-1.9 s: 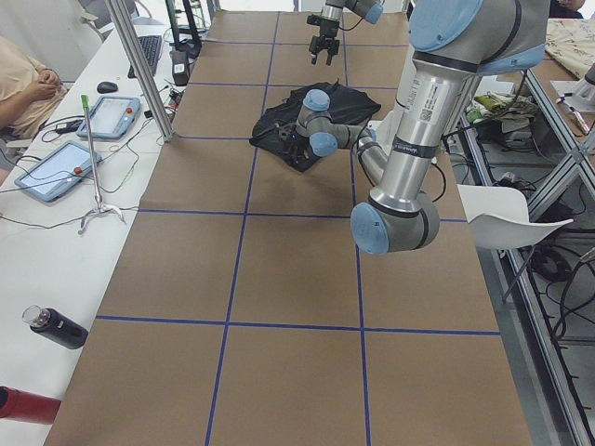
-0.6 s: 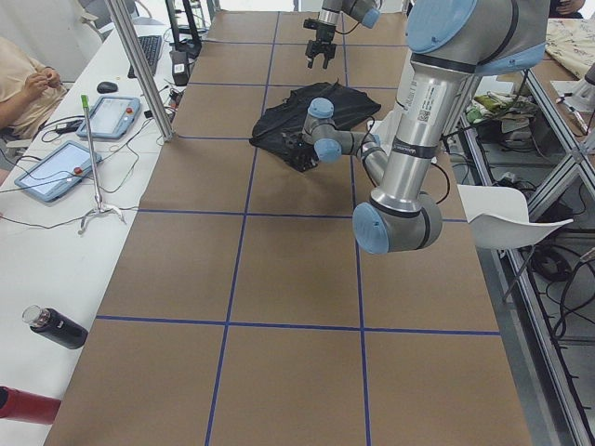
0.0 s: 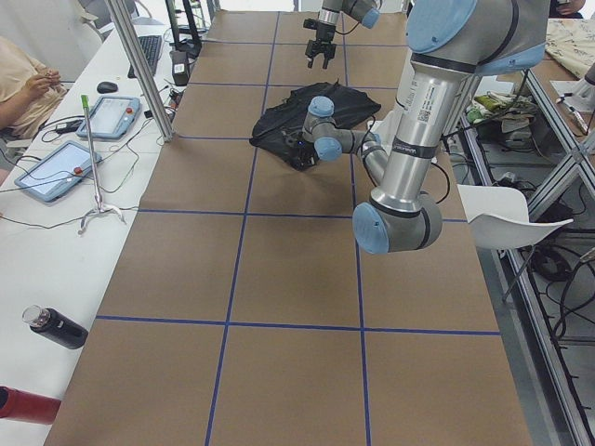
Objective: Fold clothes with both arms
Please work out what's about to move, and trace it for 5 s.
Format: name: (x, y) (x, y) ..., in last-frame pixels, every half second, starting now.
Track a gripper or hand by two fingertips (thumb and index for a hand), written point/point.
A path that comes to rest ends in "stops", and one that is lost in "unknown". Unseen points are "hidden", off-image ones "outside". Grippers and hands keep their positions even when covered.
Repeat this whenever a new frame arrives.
black garment: (313, 123) (304, 125) (294, 128) (284, 130) (274, 131) (265, 133) stops
robot's left gripper: (300, 166)/(300, 165) (261, 158)/(261, 157) (223, 148)/(223, 148) (197, 139)/(197, 139) (190, 142)/(190, 133) (213, 160)/(215, 138) (228, 170)/(232, 146) (233, 172)/(236, 149) (234, 176)/(236, 153) stops
robot's right gripper: (310, 68)/(324, 69) (310, 68)/(323, 69) (309, 68)/(323, 69) (309, 68)/(322, 69) (304, 78)/(318, 78) (311, 98)/(321, 92) (322, 115)/(322, 104) (328, 120)/(325, 114) (327, 122)/(324, 117) (326, 120)/(325, 118) (325, 112)/(325, 112)

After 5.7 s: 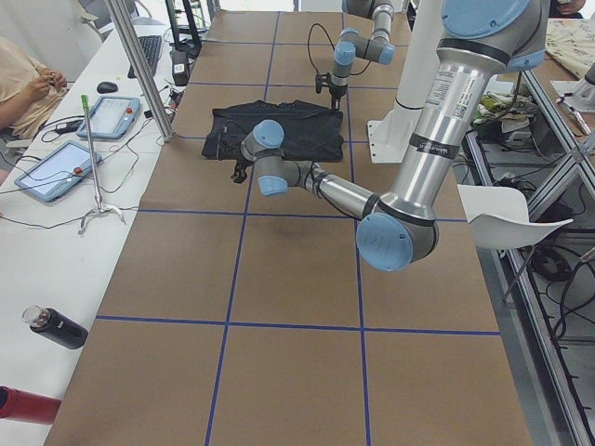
human hand on the left: (45, 81)/(51, 85) (52, 81)/(59, 85) (46, 76)/(52, 78) (39, 72)/(44, 73) (43, 77)/(49, 81) (44, 80)/(50, 84) stops
robot's right gripper: (333, 113)/(333, 113) (326, 110)/(326, 103) (322, 113)/(321, 99) (324, 115)/(321, 101) (322, 112)/(318, 98) (318, 106)/(314, 91) (316, 102)/(311, 87) (311, 114)/(307, 98) (311, 117)/(307, 101) (309, 113)/(305, 97) (306, 106)/(301, 91)

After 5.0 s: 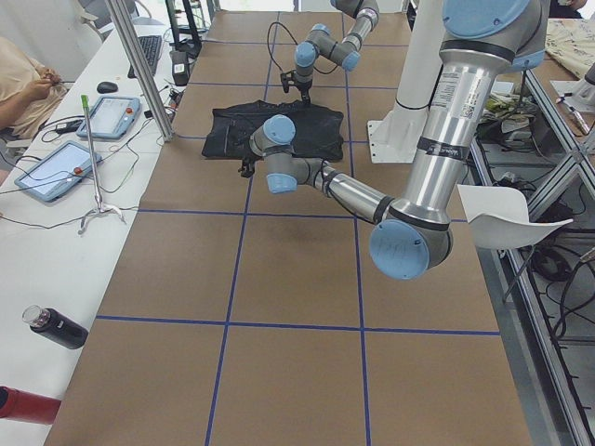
human hand on the left: (46, 81)/(53, 85) (46, 80)/(53, 84) (34, 70)/(39, 71) (20, 58)/(22, 57) (7, 46)/(5, 42) (3, 43)/(1, 39) (3, 44)/(1, 40) (3, 45)/(1, 41) (18, 57)/(19, 55) (34, 69)/(39, 71) (41, 75)/(48, 78)
robot's right gripper: (306, 107)/(301, 91) (303, 103)/(299, 88) (295, 117)/(292, 101) (291, 117)/(289, 101) (286, 107)/(283, 91) (284, 94)/(281, 79) (290, 98)/(295, 85) (301, 107)/(314, 102) (310, 111)/(325, 108) (315, 113)/(329, 110) (317, 113)/(330, 109)

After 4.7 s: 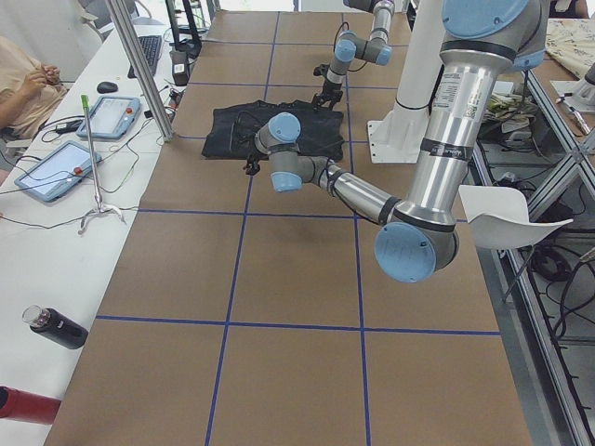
robot's left gripper: (246, 168)/(249, 143) (246, 167)/(249, 143) (245, 167)/(248, 143) (246, 167)/(249, 143) (266, 151)/(264, 127) (307, 149)/(301, 127) (332, 158)/(325, 139) (343, 159)/(337, 144) (344, 158)/(338, 146) (341, 154)/(340, 151) (340, 147)/(340, 147)
robot's right gripper: (316, 113)/(329, 110) (317, 113)/(330, 109) (322, 112)/(324, 111) (324, 109)/(324, 109) (324, 107)/(324, 107) stops

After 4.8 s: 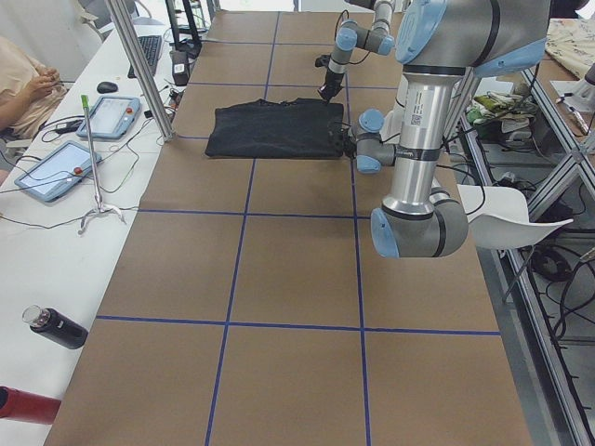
black garment: (276, 130) (274, 129) (271, 128) (266, 127) (258, 128) (252, 129) (247, 130) (244, 132) stops
robot's left gripper: (341, 150)/(341, 150) (337, 140)/(336, 139) (328, 135)/(328, 135) (305, 126)/(304, 125) (280, 120)/(280, 120) (255, 120)/(255, 119) (229, 130)/(228, 129) (202, 138)/(200, 133) (203, 130)/(196, 111) (205, 118)/(199, 96) (207, 122)/(203, 98)
robot's right gripper: (325, 105)/(325, 104) (325, 103)/(326, 102) (322, 96)/(322, 96) (306, 91)/(306, 91) (285, 88)/(286, 88) (269, 91)/(270, 91) (249, 97)/(250, 97) (221, 96)/(228, 94) (221, 98)/(239, 95) (242, 114)/(259, 110) (249, 119)/(252, 118)

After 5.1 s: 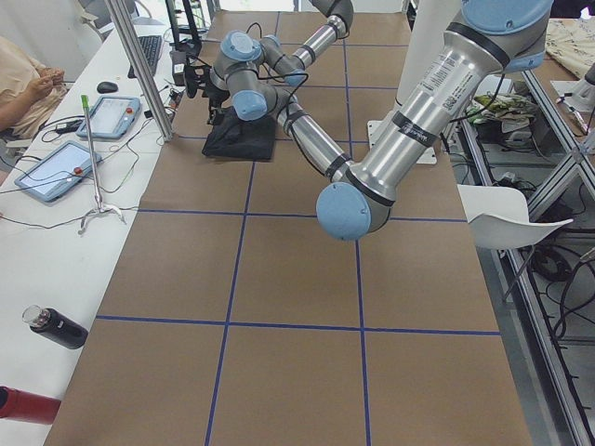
robot's left gripper: (210, 123)/(205, 98) (213, 127)/(208, 102) (214, 129)/(209, 105) (214, 131)/(209, 107) (214, 134)/(209, 110) stops
robot's right gripper: (248, 120)/(248, 120) (245, 123)/(245, 123) (246, 125)/(246, 125) (229, 119)/(229, 119) (204, 98)/(204, 98) (214, 109)/(214, 109) (236, 130)/(236, 130) (245, 136)/(245, 136) (232, 130)/(232, 130) (208, 113)/(208, 113) (201, 102)/(201, 102)

